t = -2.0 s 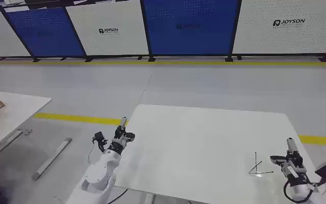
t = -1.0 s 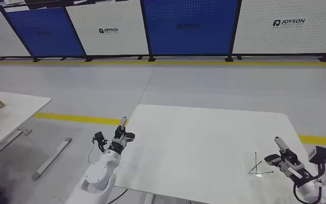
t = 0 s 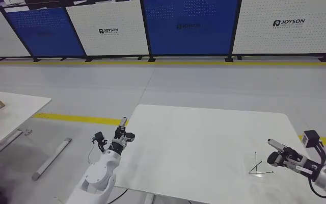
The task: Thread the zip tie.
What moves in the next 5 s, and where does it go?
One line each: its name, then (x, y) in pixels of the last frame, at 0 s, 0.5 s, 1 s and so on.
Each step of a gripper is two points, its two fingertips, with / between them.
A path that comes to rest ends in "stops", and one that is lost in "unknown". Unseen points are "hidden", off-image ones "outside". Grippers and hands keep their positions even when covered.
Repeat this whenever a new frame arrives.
robot's right gripper: (269, 141)/(268, 157) (274, 147)/(272, 160) (266, 152)/(269, 164) (270, 155)/(271, 167) (266, 160)/(273, 173) (270, 160)/(279, 177) (267, 160)/(278, 178) (265, 164)/(275, 178) (266, 169)/(272, 177) (269, 171)/(272, 175) (271, 173)/(271, 173)

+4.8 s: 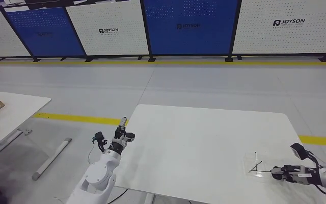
black zip tie: (261, 171) (262, 171) (261, 169) (251, 164) (241, 159) (232, 154) (223, 147) (217, 144) (214, 144) (214, 144) (212, 145)
robot's left gripper: (131, 133)/(124, 116) (131, 133)/(124, 116) (131, 133)/(124, 116) (131, 133)/(124, 116) (131, 133)/(124, 116) (131, 133)/(124, 116) (131, 133)/(124, 116) (142, 135)/(136, 115) (148, 140)/(142, 118) (168, 150)/(164, 126) (174, 154)/(170, 128)
robot's right gripper: (270, 173)/(271, 173) (274, 172)/(274, 172) (275, 173)/(275, 173) (274, 164)/(274, 164) (245, 157)/(245, 158) (242, 154)/(242, 154) (228, 146)/(228, 146) (224, 145)/(225, 145) (222, 145)/(222, 145) stops

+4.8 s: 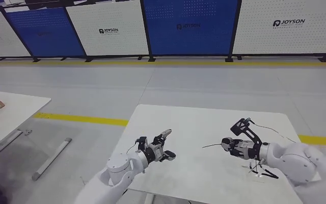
black zip tie: (213, 145) (210, 145) (207, 145) (205, 146) (204, 146) (201, 148) (201, 148) (198, 147) (193, 145) (191, 142) (192, 142)
robot's left gripper: (173, 153)/(170, 127) (183, 157)/(176, 128) (186, 155)/(180, 125) (192, 160)/(186, 128) (196, 162)/(189, 130) (202, 162)/(198, 138) (201, 149)/(201, 146) (198, 142)/(198, 142) (193, 142)/(193, 142) (191, 139)/(191, 139) (193, 138)/(193, 137)
robot's right gripper: (220, 145)/(220, 145) (215, 147)/(215, 147) (213, 146)/(213, 146) (211, 147)/(211, 147) (209, 147)/(209, 147) (206, 149)/(206, 149) (205, 149)/(205, 148) (202, 153)/(209, 141) (212, 158)/(222, 146) (213, 155)/(219, 149) (212, 151)/(214, 152)

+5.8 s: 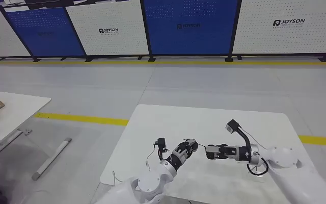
robot's left gripper: (195, 139)/(195, 138) (195, 139)/(195, 139) (196, 139)/(196, 139) (196, 140)/(196, 140) (195, 149)/(195, 134) (193, 152)/(195, 135) (194, 146)/(195, 136) (196, 143)/(196, 143) (195, 149)/(196, 140) (197, 144)/(197, 144) (195, 143)/(195, 143)

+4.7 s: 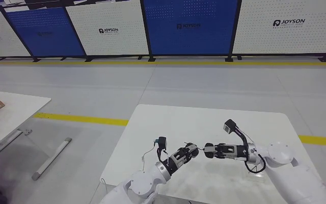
black zip tie: (194, 147) (190, 143) (186, 139) (183, 133) (183, 133) (185, 135) (190, 148) (187, 148) (189, 144) stops
robot's left gripper: (197, 144)/(197, 144) (191, 141)/(191, 140) (189, 140)/(189, 140) (181, 127)/(181, 127) (183, 128)/(183, 128) (182, 127)/(182, 127) (191, 145)/(192, 145) (189, 146)/(189, 146) (191, 143)/(191, 142) (184, 134)/(184, 133) (188, 140)/(188, 140)
robot's right gripper: (203, 150)/(203, 150) (220, 145)/(217, 152) (226, 145)/(221, 152) stops

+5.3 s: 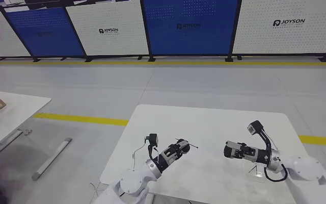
robot's right gripper: (227, 144)/(223, 150) (233, 144)/(239, 151) (240, 152)/(251, 155) (240, 151)/(254, 156) (245, 152)/(266, 161) (243, 154)/(267, 162) (249, 156)/(263, 162) (250, 158)/(262, 164) (249, 159)/(261, 164) (250, 160)/(258, 164) (254, 162)/(254, 162)

